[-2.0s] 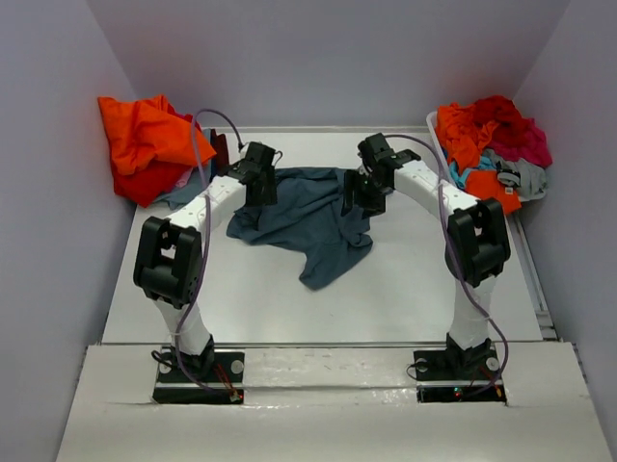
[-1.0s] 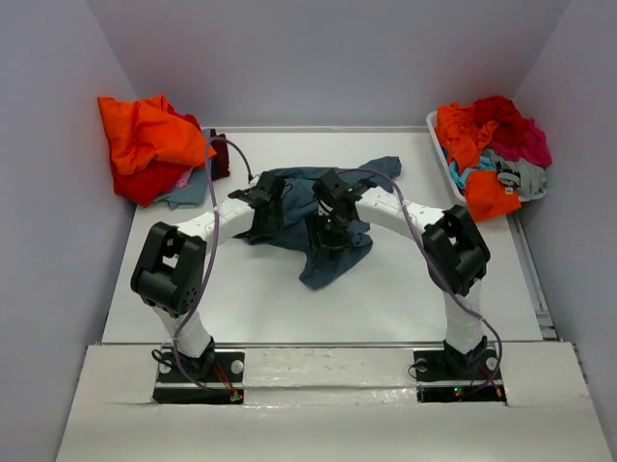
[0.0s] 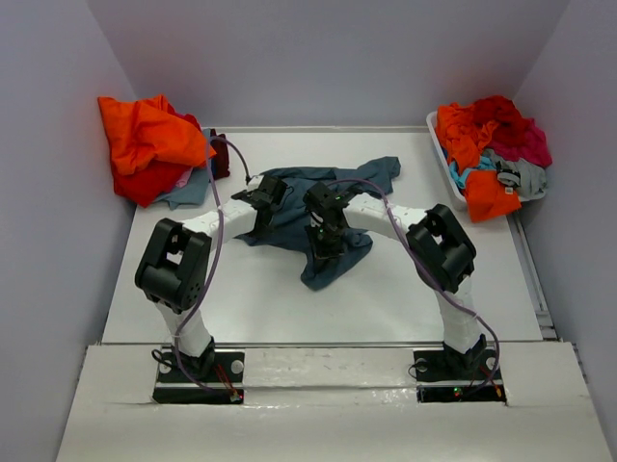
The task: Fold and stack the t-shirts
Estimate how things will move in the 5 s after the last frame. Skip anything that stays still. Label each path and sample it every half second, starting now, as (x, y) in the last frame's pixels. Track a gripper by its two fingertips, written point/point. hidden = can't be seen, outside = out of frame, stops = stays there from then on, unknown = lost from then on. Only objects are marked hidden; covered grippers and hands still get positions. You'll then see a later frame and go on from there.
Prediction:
slate blue t-shirt: (315, 214) (318, 215) (323, 215) (324, 216) (324, 216) (325, 217) (330, 223) (339, 236) (347, 240) (345, 242) (338, 242)
robot's left gripper: (255, 233)/(258, 233) (258, 234)/(258, 234) (271, 236)/(271, 236) (273, 238)/(273, 238) (273, 238)/(273, 238) (274, 236)/(274, 236) (275, 242)/(275, 242) (284, 265)/(284, 265) (292, 254)/(318, 264) (283, 247)/(310, 255) (256, 246)/(283, 250)
robot's right gripper: (314, 272)/(316, 272) (329, 275)/(330, 275) (351, 286)/(352, 286) (335, 288)/(353, 287) (321, 276)/(339, 274) (328, 286)/(336, 285) (349, 299)/(350, 299) (369, 304)/(370, 304) (385, 306)/(386, 306) (391, 311)/(392, 311) (388, 313)/(391, 314)

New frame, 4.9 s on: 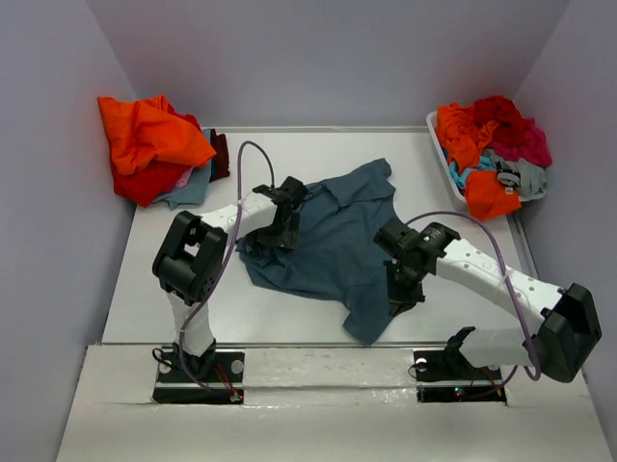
robot's left gripper: (256, 247)/(283, 251) (255, 235)/(283, 238) (252, 229)/(280, 232) (249, 246)/(274, 248) (254, 246)/(270, 246) (246, 241)/(265, 239) (251, 247)/(262, 247) (257, 247)/(257, 247) (254, 204)/(254, 204) (239, 183)/(239, 183) (236, 167)/(236, 167)
robot's right gripper: (390, 314)/(391, 314) (368, 299)/(375, 299) (357, 266)/(365, 267) (359, 268)/(367, 269) (360, 274)/(368, 275) (361, 274)/(369, 274) (361, 274)/(368, 274) (361, 274)/(368, 275) (363, 277)/(369, 278) (374, 290)/(381, 291) (390, 299)/(398, 301)

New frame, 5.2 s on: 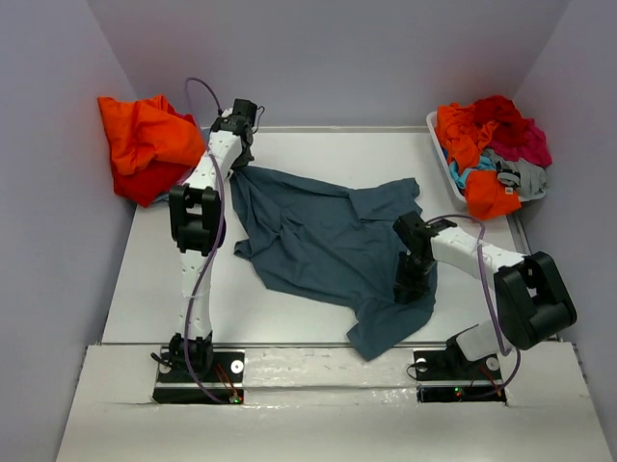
slate blue t-shirt: (339, 252) (339, 253) (339, 253) (339, 253) (339, 253) (339, 253) (340, 253) (341, 251) (344, 247) (348, 238) (352, 230)
robot's left gripper: (234, 169)/(234, 169) (219, 175)/(241, 171) (225, 159)/(250, 155) (244, 214)/(269, 215) (247, 225)/(272, 226) (245, 257)/(269, 257) (252, 258)/(276, 258) (261, 240)/(285, 243) (261, 244)/(285, 247) (265, 240)/(288, 244) (277, 227)/(300, 231)
robot's right gripper: (397, 300)/(405, 302) (398, 297)/(406, 300) (384, 270)/(392, 272) (369, 244)/(375, 246) (364, 238)/(370, 239) (365, 244)/(371, 245) (361, 226)/(368, 228) (363, 223)/(369, 224) (372, 208)/(378, 210) (378, 188)/(383, 191) (384, 183)/(390, 187)

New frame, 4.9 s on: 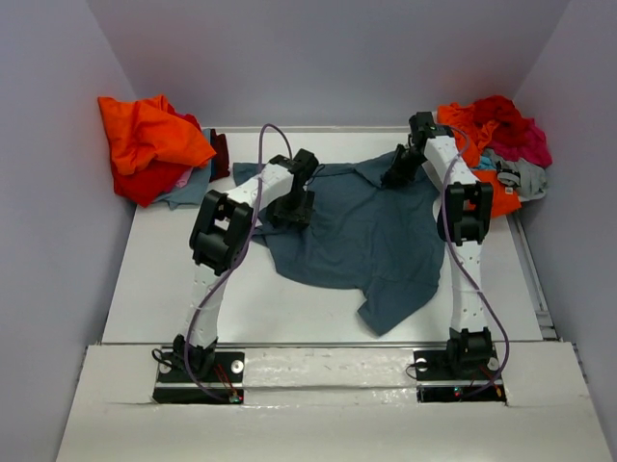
robot's left gripper: (277, 227)/(300, 231) (270, 225)/(294, 229) (256, 225)/(282, 228) (249, 254)/(275, 255) (255, 253)/(280, 254) (247, 249)/(272, 248) (240, 244)/(265, 241) (239, 241)/(264, 238) (241, 237)/(266, 235) stops
robot's right gripper: (384, 183)/(389, 187) (382, 167)/(396, 175) (355, 210)/(372, 214) (362, 235)/(380, 238) (365, 252)/(376, 254) (373, 262)/(374, 262) (374, 262)/(374, 262) (365, 262)/(377, 264) (350, 278)/(363, 279) (355, 284)/(358, 284) (366, 291)/(366, 291)

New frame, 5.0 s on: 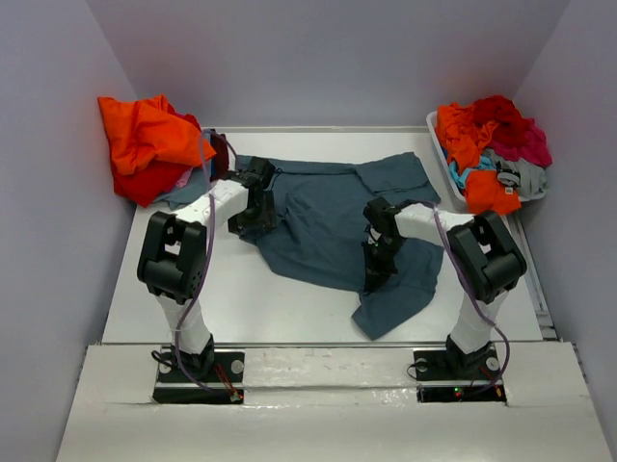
robot's left gripper: (241, 234)/(266, 231) (241, 255)/(263, 252) (240, 250)/(261, 245) (234, 240)/(253, 234) (241, 236)/(251, 232) (238, 234)/(243, 232) (229, 234)/(232, 233) (221, 234)/(225, 232) (225, 248)/(228, 247) (230, 251)/(247, 245) (251, 230)/(268, 227)
robot's right gripper: (366, 291)/(366, 291) (368, 286)/(369, 286) (368, 287)/(369, 287) (368, 287)/(369, 287) (369, 287)/(370, 287) (369, 289)/(370, 289) (369, 290)/(369, 290) (368, 294)/(369, 294) (371, 298)/(372, 298) (372, 296)/(372, 296) (359, 269)/(378, 273)

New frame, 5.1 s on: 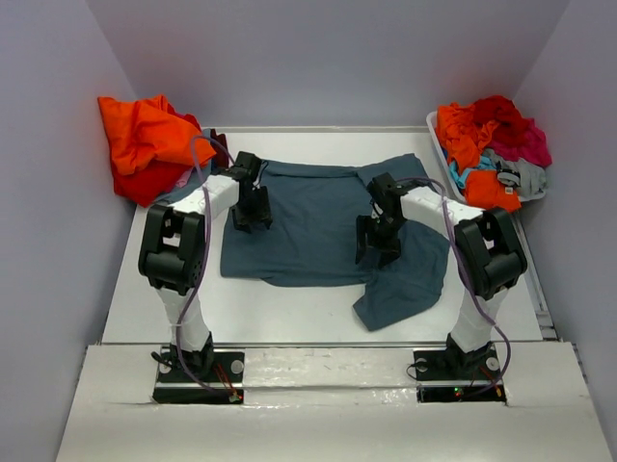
slate blue t-shirt: (339, 232) (339, 232) (339, 232) (338, 235) (340, 248) (341, 261) stops
robot's left gripper: (250, 231)/(268, 227) (250, 232)/(267, 229) (248, 230)/(265, 228) (247, 232)/(263, 230) (246, 249)/(262, 247) (244, 271)/(260, 268) (240, 234)/(257, 231) (249, 222)/(265, 220) (239, 193)/(254, 189) (233, 194)/(248, 190) (231, 195)/(246, 192)
robot's right gripper: (356, 262)/(378, 266) (367, 248)/(391, 253) (382, 214)/(398, 220) (388, 230)/(395, 232) (390, 248)/(397, 250) (393, 265)/(401, 268) (391, 239)/(404, 244) (391, 213)/(404, 217) (418, 199)/(430, 205) (433, 201)/(445, 208) (431, 206)/(442, 212)

